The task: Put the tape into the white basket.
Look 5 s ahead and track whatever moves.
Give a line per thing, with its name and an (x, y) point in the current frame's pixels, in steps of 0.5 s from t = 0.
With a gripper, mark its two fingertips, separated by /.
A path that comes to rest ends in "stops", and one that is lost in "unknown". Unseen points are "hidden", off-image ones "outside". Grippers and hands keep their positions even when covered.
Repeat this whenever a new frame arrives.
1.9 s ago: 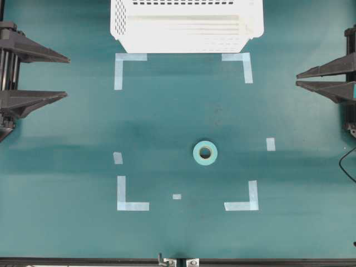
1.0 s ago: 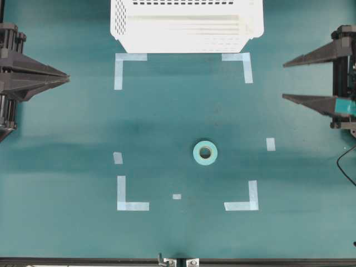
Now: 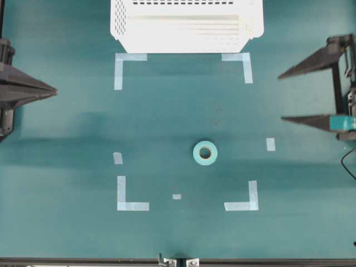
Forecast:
left gripper: (57, 90)/(57, 93) (51, 96)/(51, 100) (52, 98)/(52, 102) stops
right gripper: (278, 77)/(281, 118) (261, 99)/(267, 135) (251, 111)/(255, 147) (240, 124)/(244, 159) (227, 130)/(231, 164) (214, 135)/(216, 169) (211, 134)/(212, 167) (209, 134)/(207, 166) (208, 136)/(205, 167) (207, 139)/(203, 169) (207, 139)/(203, 169)

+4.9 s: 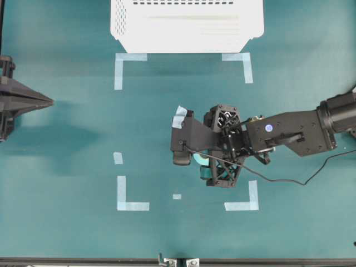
teal tape roll: (205, 153) (205, 153) (205, 153) (205, 153) (205, 153) (206, 152) (200, 151) (196, 150) (197, 146) (201, 115) (204, 73)
right gripper: (206, 139)/(202, 169) (207, 139)/(203, 169) (208, 139)/(204, 168) (208, 139)/(204, 168) (208, 140)/(204, 165) (209, 141)/(205, 164) (203, 139)/(198, 164) (199, 136)/(194, 163) (200, 132)/(194, 161) (205, 101)/(197, 129) (210, 59)/(199, 86)

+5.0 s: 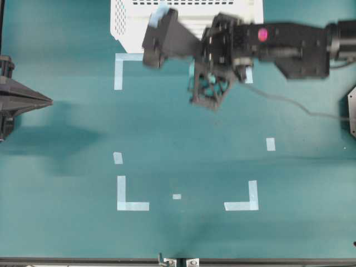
teal tape roll: (204, 71) (213, 24) (220, 10) (223, 5) (223, 8) (224, 21) stops
right gripper: (210, 57)/(199, 84) (220, 12)/(206, 35) (227, 3)/(213, 21) (230, 0)/(216, 16) (231, 0)/(215, 16) (230, 0)/(210, 20) (222, 0)/(202, 27) (213, 0)/(194, 33) (211, 14)/(199, 57) (225, 30)/(221, 80) (263, 37)/(262, 85)

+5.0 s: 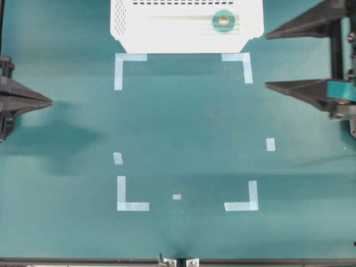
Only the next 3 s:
right gripper: (265, 37)/(265, 85) (318, 31)/(317, 76) (334, 41)/(333, 83) (324, 52)/(322, 91) (314, 64)/(312, 100) (309, 74)/(307, 108) (306, 86)/(307, 119)

